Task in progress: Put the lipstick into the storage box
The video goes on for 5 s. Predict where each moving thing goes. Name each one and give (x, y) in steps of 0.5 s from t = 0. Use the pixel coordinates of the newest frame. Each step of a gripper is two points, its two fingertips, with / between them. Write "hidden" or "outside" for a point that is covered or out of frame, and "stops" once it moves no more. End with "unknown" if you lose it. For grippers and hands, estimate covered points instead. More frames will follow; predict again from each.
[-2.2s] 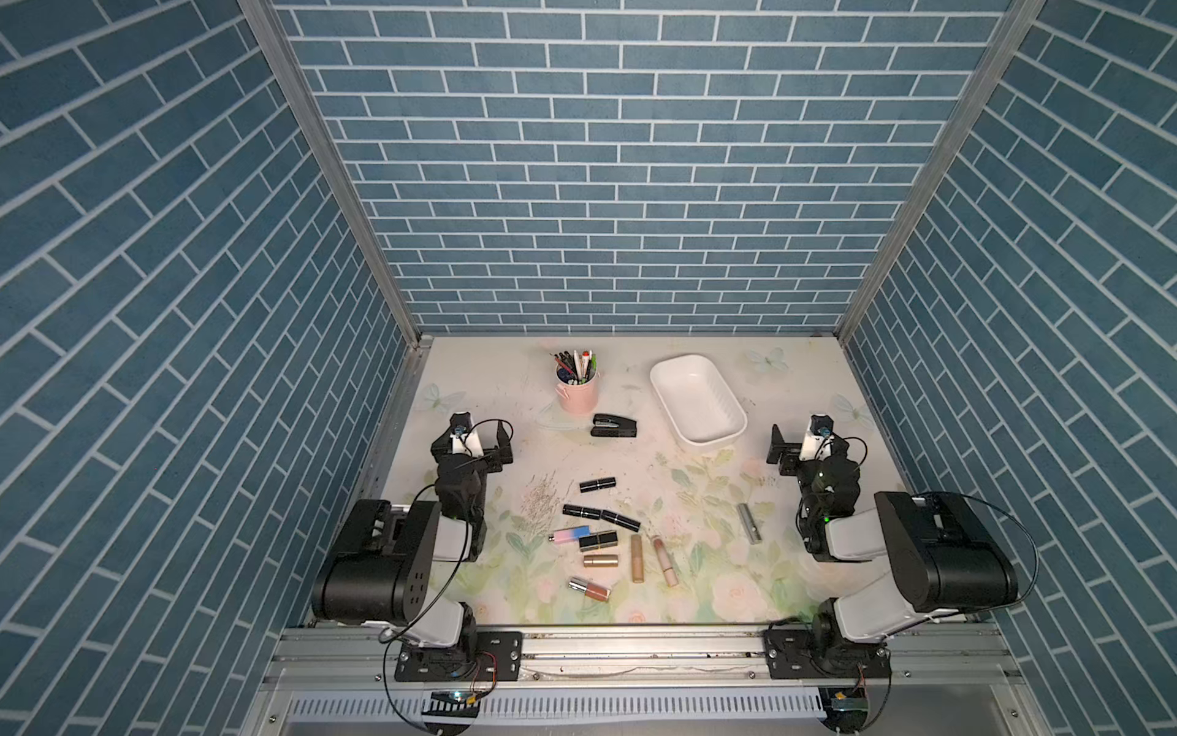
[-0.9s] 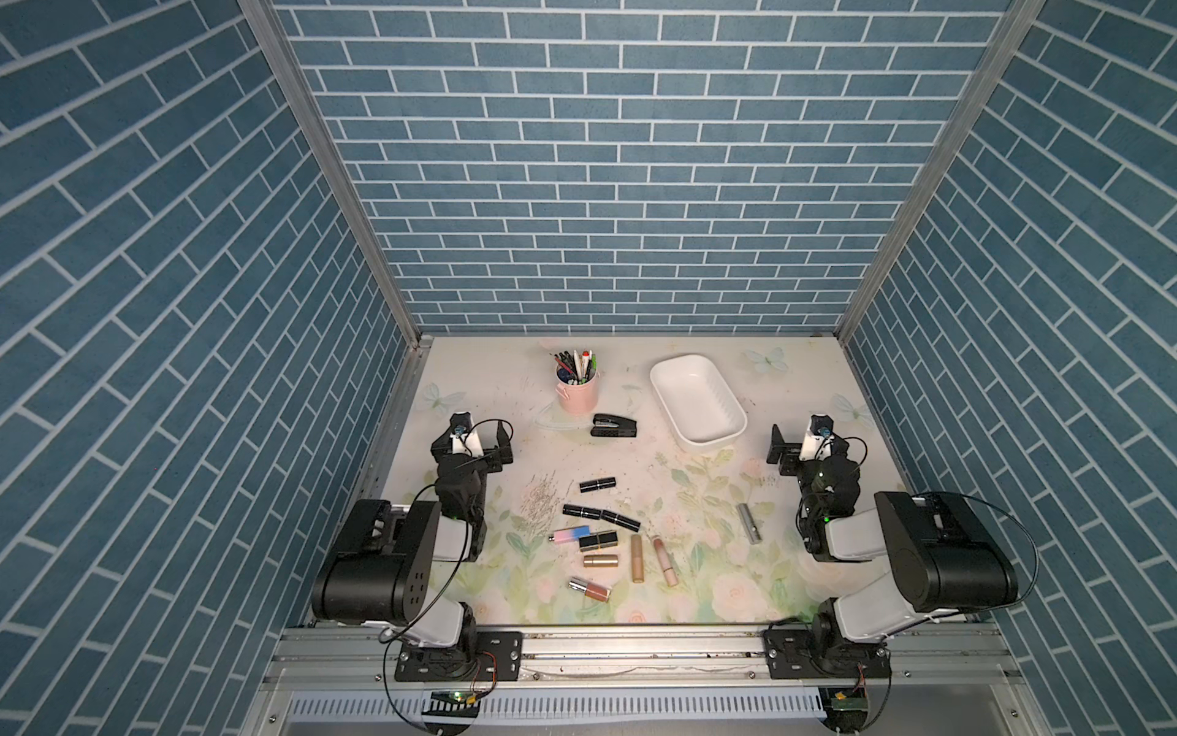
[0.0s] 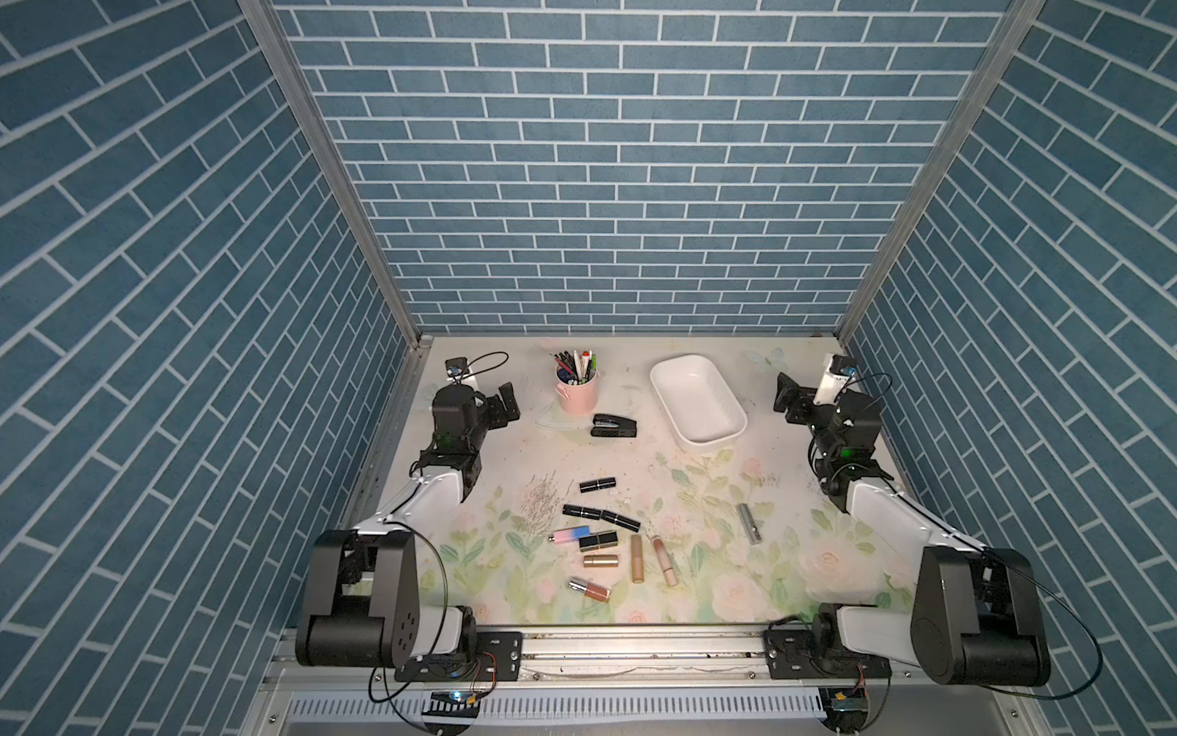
white storage box: (697, 399) (697, 399) (697, 399) (697, 399) (697, 399) (685, 399) (674, 395) (676, 421) (680, 458) (669, 456) (669, 456)
robot's left gripper: (466, 395)/(510, 386) (527, 407)/(566, 404) (538, 420)/(577, 418) (533, 421)/(573, 419) (529, 426)/(569, 424) (525, 429)/(565, 429) (530, 433)/(568, 434) (548, 435)/(582, 438) (551, 436)/(585, 439) (552, 435)/(585, 436) (549, 447)/(582, 448)
robot's right gripper: (781, 376)/(822, 382) (698, 395)/(730, 399) (712, 426)/(744, 447) (716, 417)/(738, 447) (708, 431)/(724, 454) (711, 441)/(713, 443) (714, 406)/(717, 408) (737, 445)/(741, 446) (733, 463)/(736, 463) (718, 459)/(725, 459) (717, 449)/(743, 450)

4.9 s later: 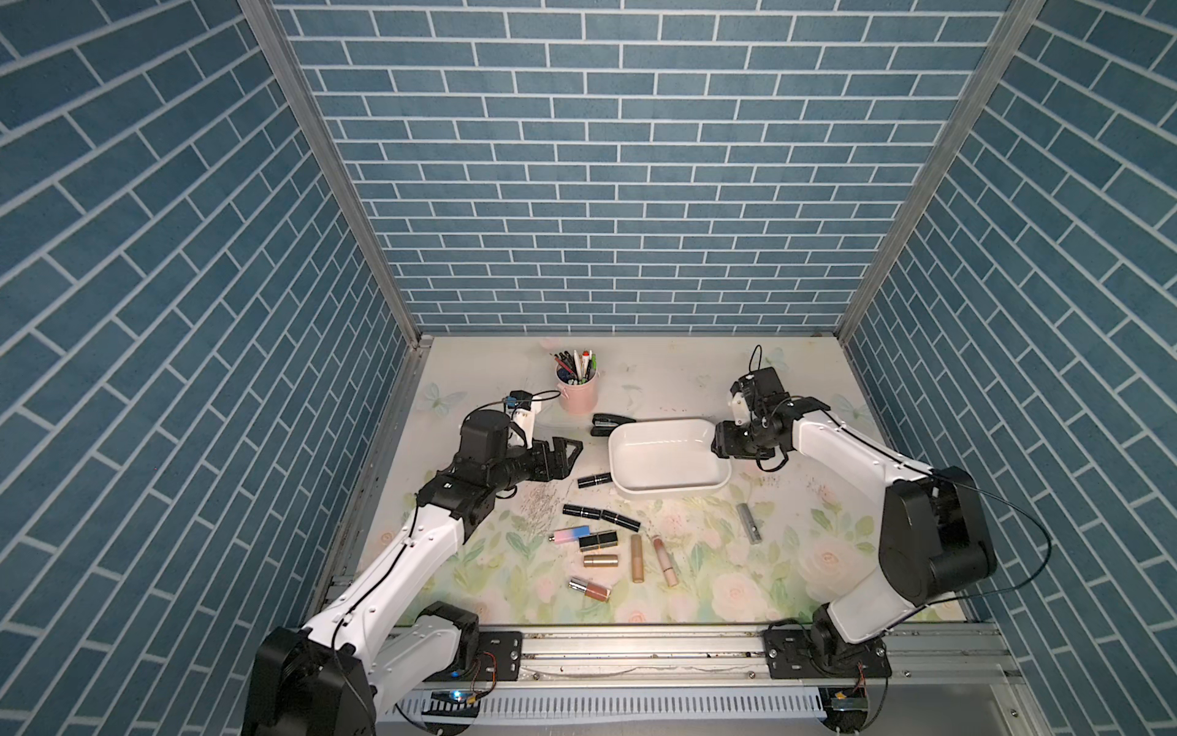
silver lipstick: (748, 523) (748, 523) (748, 523) (748, 523) (748, 522) (747, 521) (734, 489) (714, 437) (681, 426) (648, 442) (634, 454)
robot's left gripper: (548, 445)/(581, 446) (562, 451)/(594, 455) (568, 446)/(599, 454) (566, 446)/(598, 454) (566, 446)/(598, 454) (566, 448)/(598, 456) (568, 447)/(599, 454) (569, 444)/(599, 450) (550, 442)/(585, 444) (529, 450)/(568, 448) (521, 455)/(562, 454)
robot's right gripper: (713, 449)/(736, 450) (732, 498)/(765, 501) (738, 526)/(771, 530) (734, 525)/(762, 528) (736, 526)/(756, 529) (740, 526)/(752, 528) (747, 500)/(760, 502) (713, 429)/(724, 431) (676, 424)/(685, 426) (640, 444)/(649, 445) (626, 455)/(634, 456)

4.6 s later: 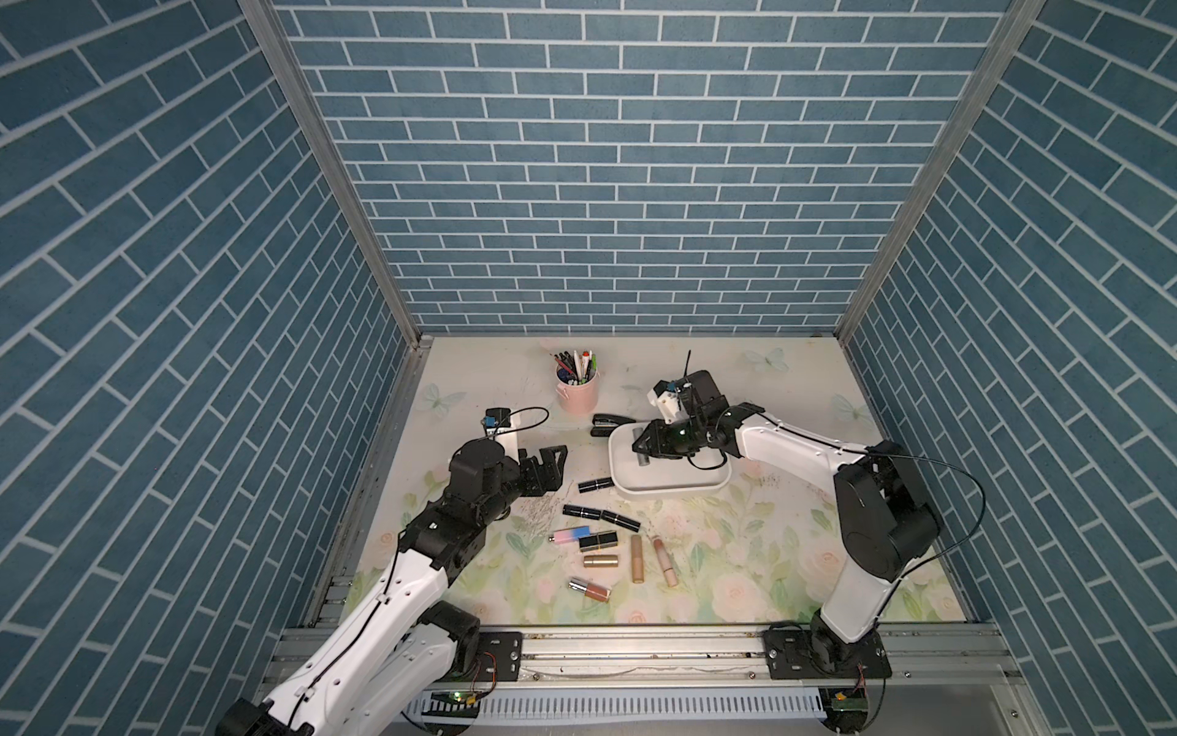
silver lipstick: (642, 445) (633, 456) (629, 459) stops
robot's left gripper: (527, 451)/(566, 449) (521, 455)/(562, 454) (525, 461)/(565, 460) (529, 463)/(568, 462) (538, 465)/(575, 465) (554, 471)/(585, 473) (564, 497)/(593, 498) stops
robot's right gripper: (635, 447)/(643, 448) (624, 457)/(633, 458) (620, 460)/(629, 462) (617, 460)/(629, 462) (619, 452)/(633, 455) (639, 448)/(656, 447) (647, 517)/(667, 510) (646, 548)/(666, 537) (650, 561)/(670, 551) (658, 565)/(675, 557) (664, 560)/(673, 556)

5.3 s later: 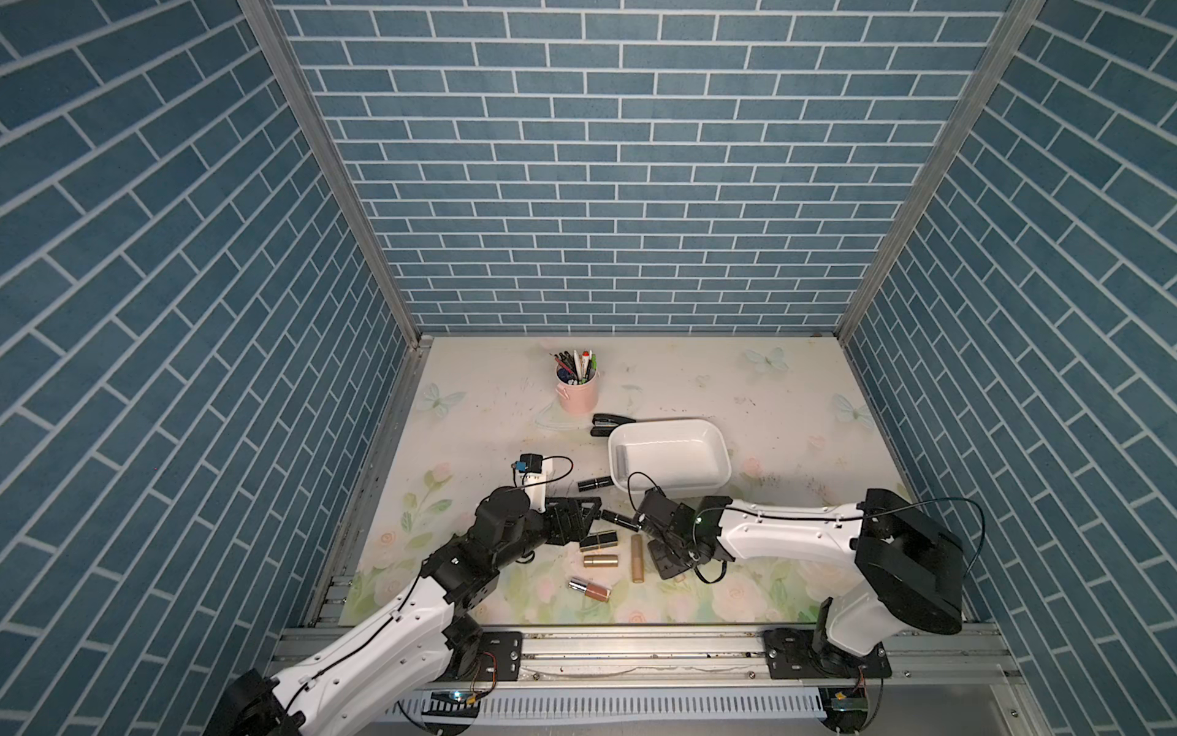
pale pink lip gloss tube: (664, 559) (660, 552) (662, 521) (663, 485) (655, 469) (650, 464) (640, 459) stops
robot's left gripper: (567, 501)/(600, 502) (570, 498)/(603, 499) (577, 480)/(609, 483) (581, 472)/(613, 477) (581, 474)/(613, 479) (569, 477)/(605, 480) (567, 473)/(606, 478) (567, 468)/(607, 477) (571, 458)/(605, 486) (565, 460)/(586, 488) (575, 467)/(590, 493)
robot's right gripper: (664, 560)/(673, 555) (655, 548)/(664, 544) (653, 520)/(662, 517) (657, 480)/(665, 478) (646, 461)/(654, 461) (644, 465)/(652, 466) (634, 459)/(641, 460) (626, 454)/(638, 455) (635, 433)/(649, 434) (660, 453)/(674, 453) (664, 451)/(679, 451)

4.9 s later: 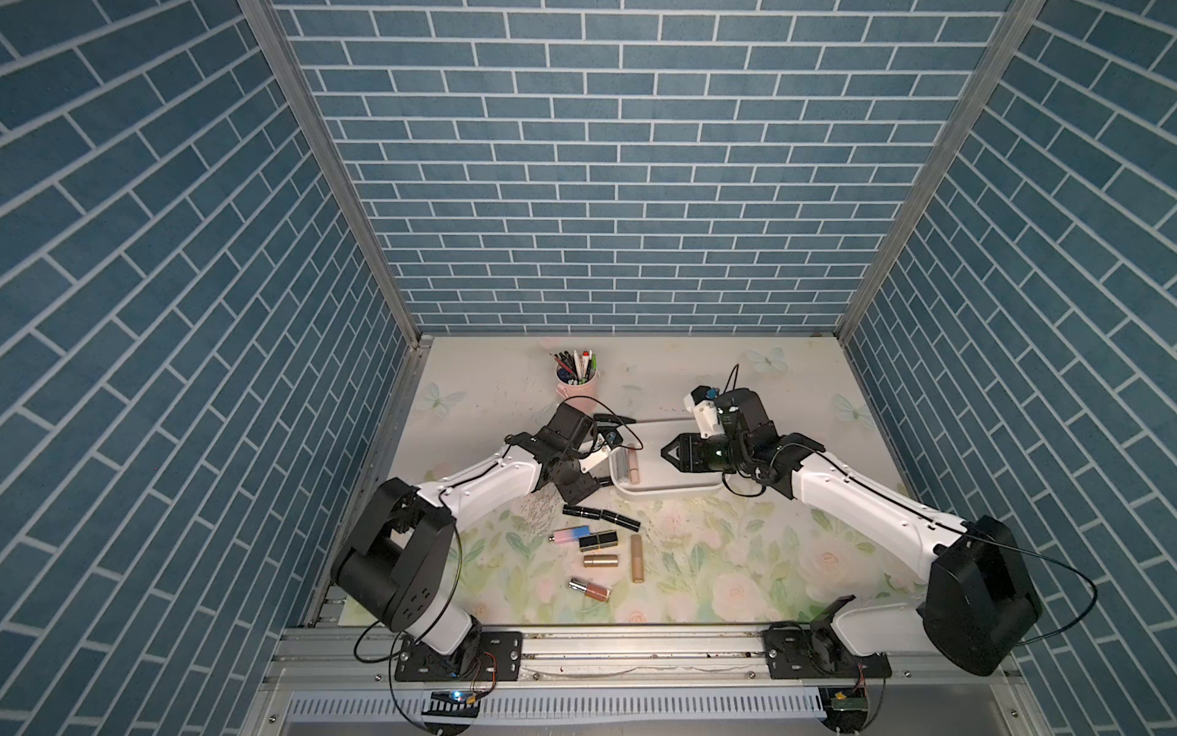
black lipstick: (596, 484) (596, 484) (596, 484) (596, 482) (588, 462) (582, 423) (595, 397) (613, 397) (618, 399) (620, 401) (628, 401)
robot's left gripper: (574, 462)/(591, 488) (577, 473)/(590, 497) (580, 478)/(590, 497) (584, 486)/(589, 494) (579, 480)/(584, 488) (560, 433)/(567, 440) (589, 411)/(596, 415) (612, 412)/(618, 416) (619, 414)/(625, 419) (619, 414)/(625, 419) (597, 403)/(629, 422)
robot's right gripper: (663, 452)/(678, 452) (666, 451)/(681, 451) (668, 449)/(683, 449) (671, 448)/(686, 448) (671, 449)/(686, 449) (664, 434)/(678, 434) (642, 398)/(652, 396) (628, 396)/(634, 389) (614, 394)/(619, 388) stops

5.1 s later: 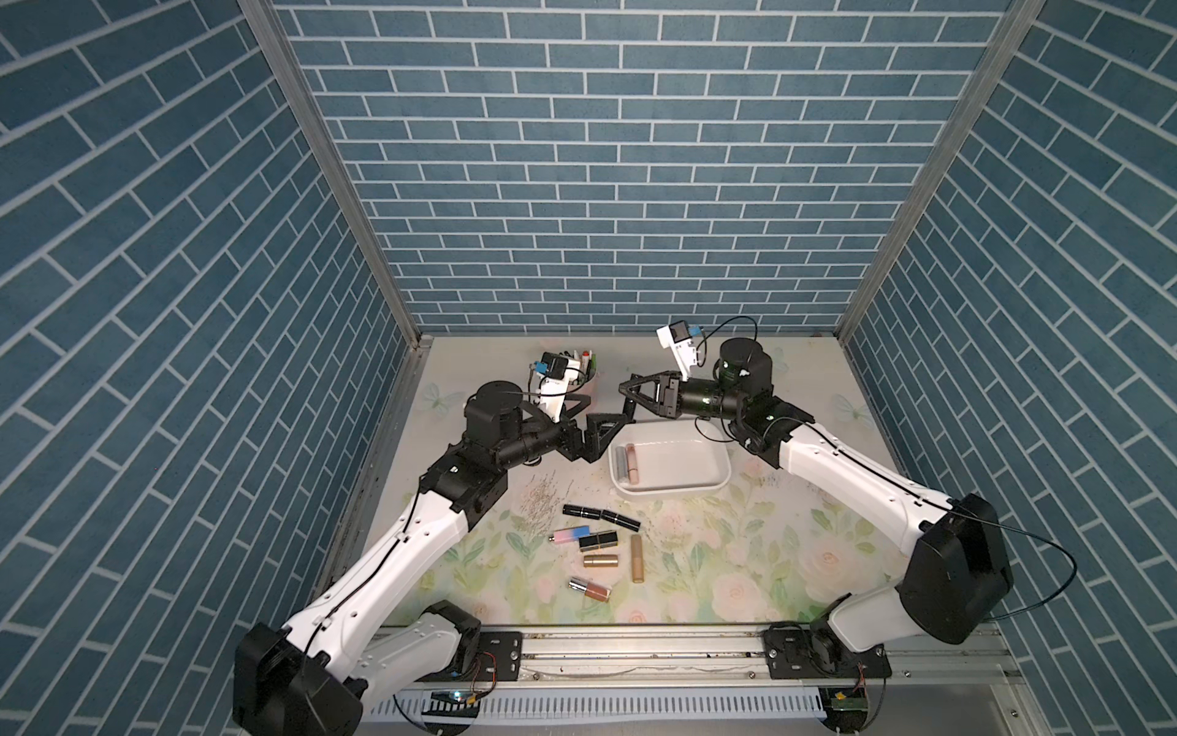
black lipstick: (631, 401) (658, 410) (661, 439) (656, 454) (651, 460) stops
robot's left gripper: (591, 399)/(625, 419) (554, 404)/(598, 411) (540, 440)/(584, 441) (538, 457)/(581, 458) (543, 465)/(585, 465) (544, 467)/(586, 468) (545, 467)/(587, 468) (552, 463)/(593, 465) (555, 472)/(592, 478) stops
robot's right gripper: (621, 387)/(625, 386) (648, 398)/(655, 398) (650, 430)/(658, 430) (645, 446)/(653, 446) (641, 455)/(649, 454) (638, 455)/(646, 454) (636, 455)/(647, 455) (634, 443)/(651, 441) (627, 513)/(649, 503) (626, 547)/(648, 536) (627, 558)/(648, 547)

